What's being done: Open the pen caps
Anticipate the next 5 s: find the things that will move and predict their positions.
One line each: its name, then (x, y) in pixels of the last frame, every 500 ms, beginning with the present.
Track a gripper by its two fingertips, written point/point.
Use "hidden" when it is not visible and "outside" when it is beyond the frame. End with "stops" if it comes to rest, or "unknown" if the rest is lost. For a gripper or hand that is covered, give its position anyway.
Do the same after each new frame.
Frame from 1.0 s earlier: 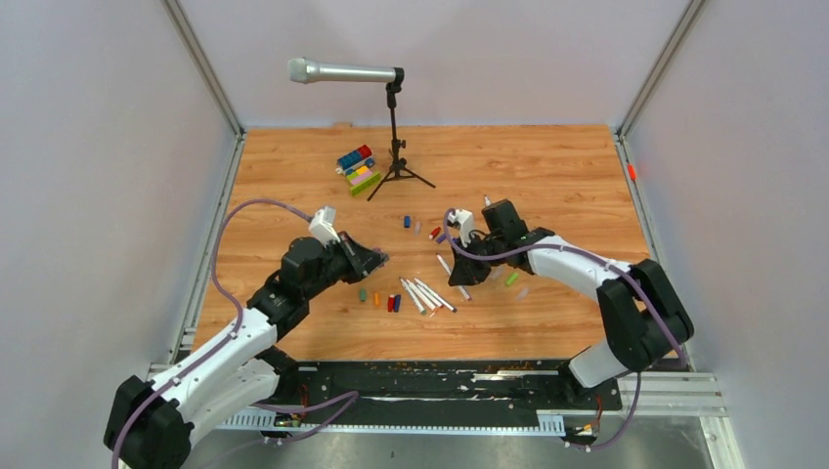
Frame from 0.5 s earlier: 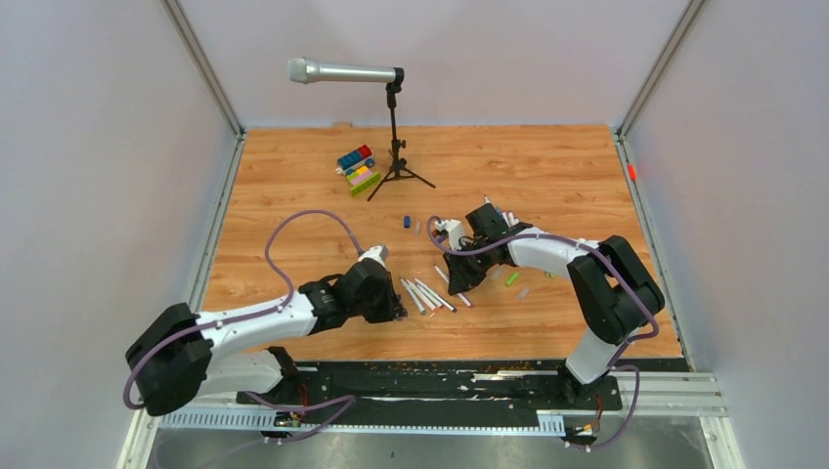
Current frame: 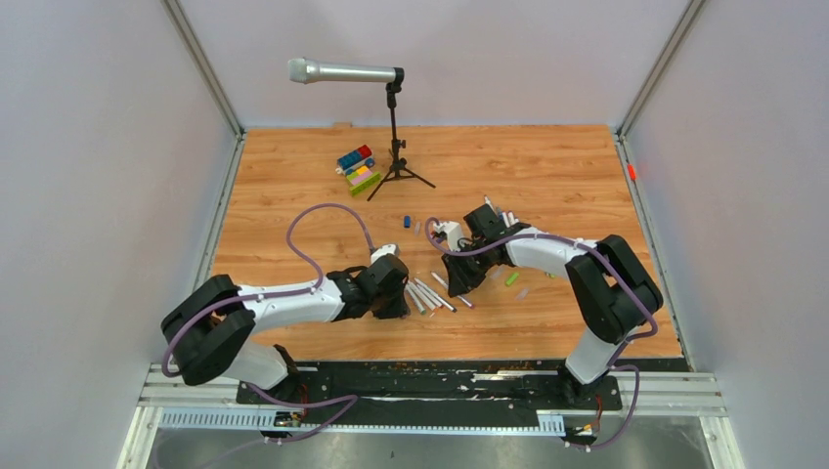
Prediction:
robot's left gripper: (407, 311)/(407, 311) (405, 311)/(408, 310) (404, 310)/(410, 310) (380, 277)/(409, 276) (313, 238)/(340, 225) (285, 201)/(315, 189) (289, 190)/(318, 180) (294, 201)/(322, 191) (293, 208)/(322, 198) (295, 213)/(323, 203) (294, 217)/(323, 207)
robot's right gripper: (450, 295)/(452, 292) (449, 295)/(452, 292) (448, 297)/(452, 294) (455, 291)/(459, 282) (540, 233)/(564, 217) (573, 202)/(608, 190) (583, 190)/(620, 189) (581, 195)/(618, 196) (581, 199)/(618, 200) stops

